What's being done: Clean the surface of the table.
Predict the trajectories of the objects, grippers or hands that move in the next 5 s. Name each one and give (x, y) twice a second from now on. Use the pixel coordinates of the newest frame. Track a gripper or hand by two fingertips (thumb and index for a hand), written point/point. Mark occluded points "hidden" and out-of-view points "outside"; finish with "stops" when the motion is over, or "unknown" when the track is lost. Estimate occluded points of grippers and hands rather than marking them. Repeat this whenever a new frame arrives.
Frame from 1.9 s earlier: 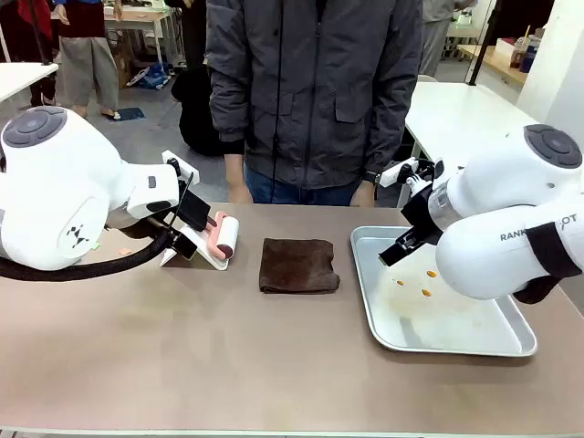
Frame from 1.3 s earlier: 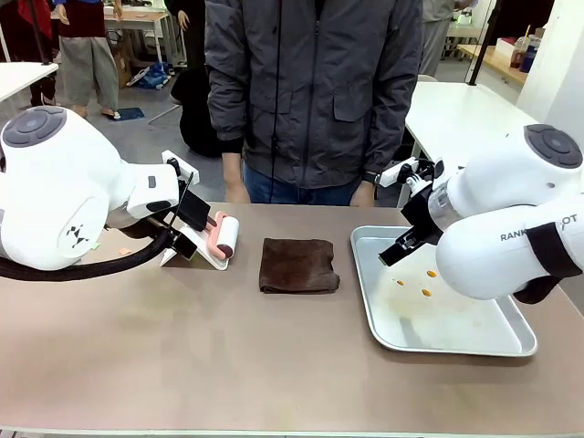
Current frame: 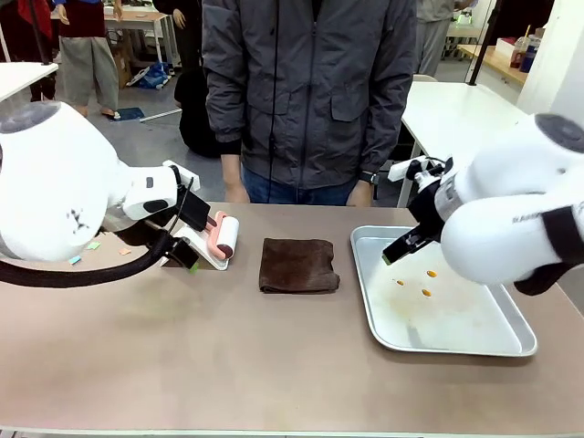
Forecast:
robot's left gripper: (193, 268)/(162, 250) (139, 257)/(107, 255) (27, 176)/(16, 211) outside outside outside outside (26, 120)/(28, 158) (139, 156)/(117, 176) (175, 180)/(146, 192) (177, 180)/(148, 192)
robot's right gripper: (417, 243)/(385, 259) (451, 233)/(417, 227) (530, 204)/(521, 170) outside outside outside outside (505, 202)/(486, 181) (399, 216)/(360, 198) (368, 243)/(328, 226) (367, 244)/(327, 226)

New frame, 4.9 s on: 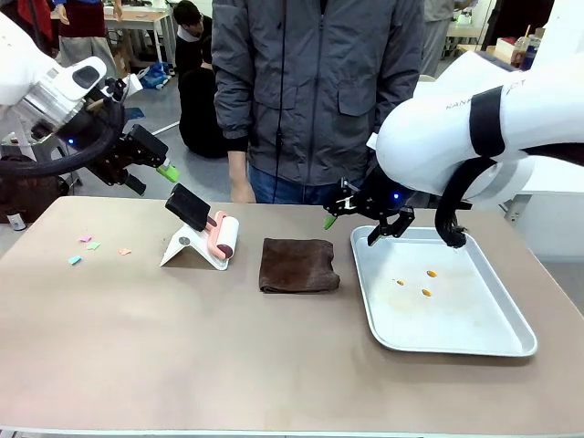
robot's left gripper: (177, 180)/(147, 192) (179, 185)/(149, 197) (180, 183)/(149, 199) (184, 190)/(155, 210) (188, 189)/(162, 210) (190, 195)/(164, 216) (188, 196)/(162, 217) (189, 195)/(164, 216) (189, 194)/(164, 216) (186, 204)/(178, 211) (187, 203)/(187, 204)
robot's right gripper: (367, 243)/(327, 225) (363, 240)/(322, 228) (343, 242)/(304, 235) (333, 245)/(293, 241) (337, 247)/(297, 248) (336, 254)/(298, 257) (338, 261)/(299, 264) (331, 260)/(293, 260) (333, 264)/(295, 263) (319, 268)/(308, 268) (312, 266)/(310, 266)

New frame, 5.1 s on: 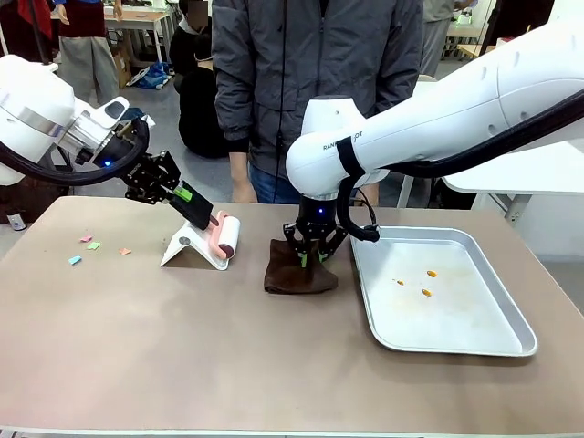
pink lint roller with black handle: (208, 222) (210, 219) (210, 211) (169, 200) (116, 189) (44, 178) (19, 186) (17, 196) stops
brown cloth: (298, 269) (297, 269) (297, 268) (309, 248) (336, 239) (424, 234) (519, 238) (540, 238) stops
hand on the left: (256, 203)/(248, 214) (256, 203)/(248, 214) (255, 203)/(246, 214) (254, 205)/(246, 215) (254, 205)/(245, 216) (254, 205)/(245, 216) (253, 205)/(245, 216) (251, 205)/(243, 216) (250, 204)/(242, 215) (255, 202)/(246, 211) (187, 187)/(160, 199)
robot's left gripper: (188, 203)/(186, 204) (191, 200)/(185, 205) (190, 193)/(184, 198) (163, 179)/(159, 186) (82, 171)/(83, 181) outside outside outside stops
robot's right gripper: (312, 266)/(309, 265) (313, 265)/(308, 265) (313, 263)/(308, 263) (310, 229)/(306, 227) (335, 227)/(334, 222) (423, 216)/(424, 210) (527, 223)/(527, 216) (549, 227)/(550, 220) stops

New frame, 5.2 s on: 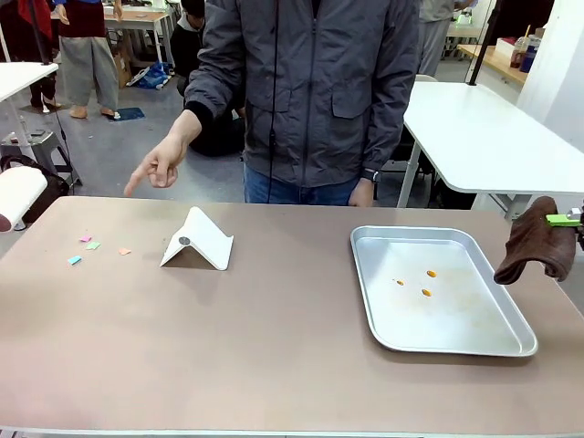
pink lint roller with black handle: (17, 195) (17, 195) (20, 203) (27, 222) (35, 242) (31, 242) (33, 242) (38, 240) (55, 237) (71, 235) (90, 232)
pink paper scrap: (85, 239) (85, 239) (85, 239) (85, 239) (85, 239) (85, 239) (85, 239) (85, 239) (97, 232) (108, 225) (118, 220)
blue paper scrap: (74, 260) (74, 260) (74, 260) (74, 260) (74, 260) (74, 260) (74, 260) (74, 260) (91, 253) (107, 246) (120, 240)
hand on the left: (161, 182)/(126, 194) (163, 183)/(127, 196) (164, 184)/(127, 196) (165, 184)/(129, 197) (166, 184)/(131, 197) (166, 184)/(131, 198) (165, 185)/(130, 198) (165, 186)/(131, 199) (183, 193)/(159, 205) (201, 200)/(187, 212) (217, 206)/(210, 216)
robot's left gripper: outside outside outside outside outside outside outside outside (8, 223)/(3, 231) (36, 222)/(30, 229) (61, 222)/(56, 228)

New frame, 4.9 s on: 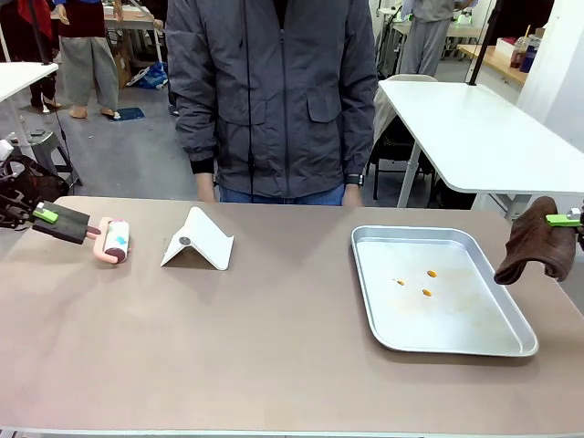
pink lint roller with black handle: (84, 233) (107, 231) (98, 220) (50, 188) (30, 212) (10, 235) stops
brown cloth: (539, 240) (539, 240) (539, 240) (539, 240) (539, 240) (539, 240) (539, 240) (539, 240) (526, 248) (503, 262) (480, 276)
pink paper scrap: (118, 220) hidden hidden hidden hidden (28, 224) stops
green paper scrap: hidden (147, 229) (140, 218) (95, 183) (52, 206) (10, 230) stops
blue paper scrap: (120, 240) hidden hidden hidden hidden (7, 260) stops
hand on the left: (215, 206)/(209, 217) (221, 204)/(213, 214) (227, 205)/(219, 216) (252, 204)/(243, 215) (254, 204)/(246, 215) (257, 203)/(249, 214) (256, 204)/(248, 215) (254, 205)/(245, 216) stops
hand on the right: (342, 208)/(349, 218) (347, 203)/(355, 209) (341, 207)/(348, 217) (357, 208)/(364, 218) stops
robot's left gripper: (55, 222)/(50, 228) (82, 220)/(77, 226) (74, 208)/(70, 215) outside outside stops
robot's right gripper: (546, 229)/(547, 222) (546, 229)/(547, 222) (546, 229)/(547, 222) (546, 229)/(547, 223) (546, 229)/(547, 223) (546, 230)/(546, 223) (546, 230)/(546, 223) (546, 230)/(546, 223) (545, 238)/(545, 232) (532, 250)/(527, 247) (487, 264)/(481, 262)

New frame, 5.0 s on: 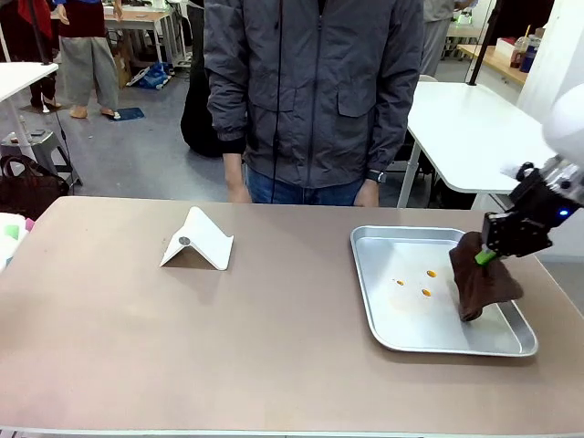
brown cloth: (480, 276) (455, 277) (430, 278) (410, 280) (398, 282) (415, 280) (429, 267) (441, 246) (462, 225) (496, 212) (505, 217)
robot's right gripper: (487, 264)/(481, 262) (451, 270)/(447, 268) (423, 270)/(419, 267) (394, 270)/(391, 268) (388, 279)/(384, 277) (409, 281)/(405, 280) (443, 273)/(439, 271) (453, 250)/(449, 246) (464, 215)/(465, 209) (500, 197)/(503, 190) (509, 206)/(510, 200)

